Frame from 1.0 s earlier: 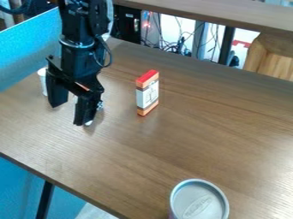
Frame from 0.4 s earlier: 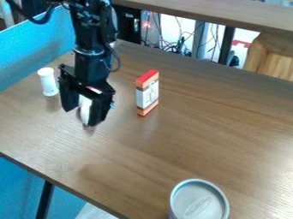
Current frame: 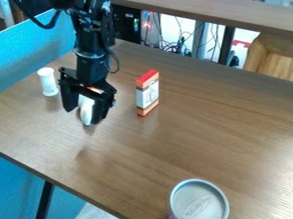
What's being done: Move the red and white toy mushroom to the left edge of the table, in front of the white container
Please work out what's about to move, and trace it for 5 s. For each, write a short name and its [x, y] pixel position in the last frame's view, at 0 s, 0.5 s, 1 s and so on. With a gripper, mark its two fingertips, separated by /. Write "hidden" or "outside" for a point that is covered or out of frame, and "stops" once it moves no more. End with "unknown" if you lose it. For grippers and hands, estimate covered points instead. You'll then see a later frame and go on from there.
red and white toy mushroom: [87, 101] [87, 101] [87, 101] [87, 101] [84, 100] [80, 102] [72, 113] [34, 127] [25, 133] [30, 138] [39, 129]
black robot gripper: [71, 109]/[95, 122] [67, 115]/[93, 122] [65, 118]/[93, 121] [64, 118]/[91, 119] [72, 118]/[91, 119] [70, 117]/[83, 121] [54, 126]/[69, 132] [12, 138]/[27, 145] [2, 143]/[20, 151] [9, 149]/[32, 156] [20, 136]/[46, 143]

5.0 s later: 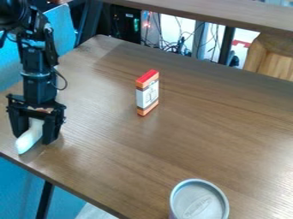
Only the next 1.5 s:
black robot gripper: [20, 136]/[46, 143] [13, 112]/[39, 120] [6, 73]/[26, 87] [2, 53]/[19, 67]

